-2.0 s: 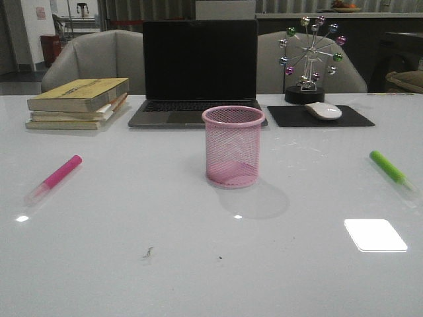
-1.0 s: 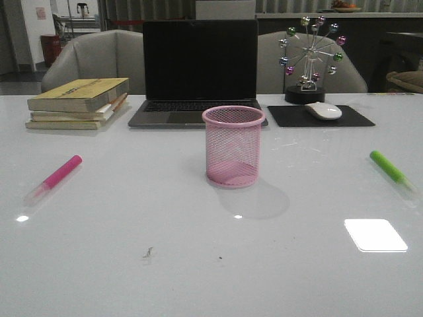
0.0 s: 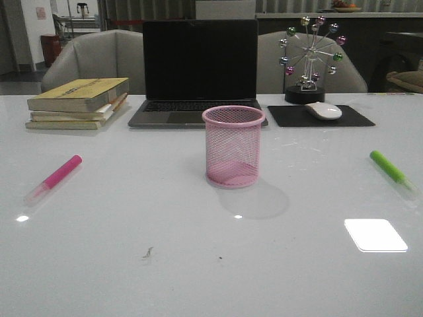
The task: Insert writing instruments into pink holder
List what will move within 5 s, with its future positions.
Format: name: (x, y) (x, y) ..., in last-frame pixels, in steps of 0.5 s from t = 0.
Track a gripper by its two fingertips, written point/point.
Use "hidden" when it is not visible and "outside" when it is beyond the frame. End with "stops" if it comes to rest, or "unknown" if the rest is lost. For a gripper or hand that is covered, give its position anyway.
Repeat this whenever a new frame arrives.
green highlighter pen: (395, 173) (395, 173) (395, 173) (395, 173) (395, 173) (396, 172) (400, 171) (405, 166) (390, 57) (320, 17) (248, 64)
robot's left gripper: outside outside outside outside outside/(7, 27) outside/(7, 27) outside/(7, 27) outside/(7, 27) outside/(7, 27) outside/(5, 33) outside/(5, 33)
robot's right gripper: outside outside outside outside (390, 150)/outside (377, 167)/(408, 168) (385, 172)/(405, 174) (385, 161)/(404, 162) (381, 21)/(401, 22) outside (225, 28)/(242, 29)

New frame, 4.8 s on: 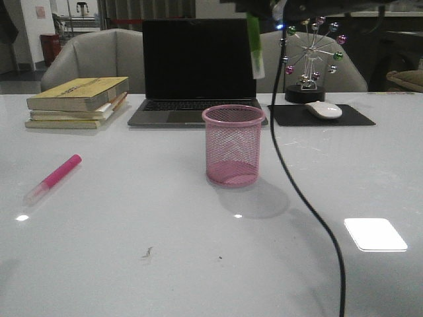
green highlighter pen: (254, 42) (237, 103) (227, 134) (229, 135) (232, 135) stops
pink highlighter pen: (54, 179) (54, 179) (54, 179) (54, 179) (54, 179) (54, 179) (54, 179) (54, 180) (56, 181) (61, 179) (87, 120)
robot's left gripper: outside/(5, 33) outside/(5, 33) outside/(5, 33) outside/(3, 35) outside/(1, 39) (2, 32)/(32, 32) (50, 80)/(76, 80) (62, 147)/(86, 147) (66, 168)/(90, 168) (75, 166)/(88, 166) (91, 156)/(101, 156)
robot's right gripper: (242, 7)/(260, 9) (223, 70)/(239, 70) (222, 48)/(250, 48) outside outside outside outside outside outside outside outside

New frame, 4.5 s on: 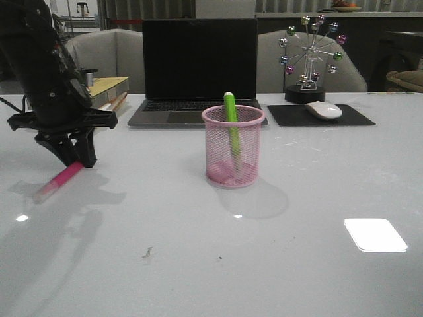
green highlighter pen: (233, 135) (233, 135) (233, 135) (233, 135) (233, 135) (230, 135) (226, 135) stops
pink highlighter pen: (61, 179) (88, 117) (115, 55) (154, 16) (239, 71) (238, 96) (235, 120) (233, 135) stops
robot's left gripper: (76, 165)/(89, 165) (91, 155)/(102, 155) (97, 104)/(107, 104) outside (249, 28)/(262, 27) (246, 63)/(262, 62) (245, 45)/(270, 43) outside outside outside outside

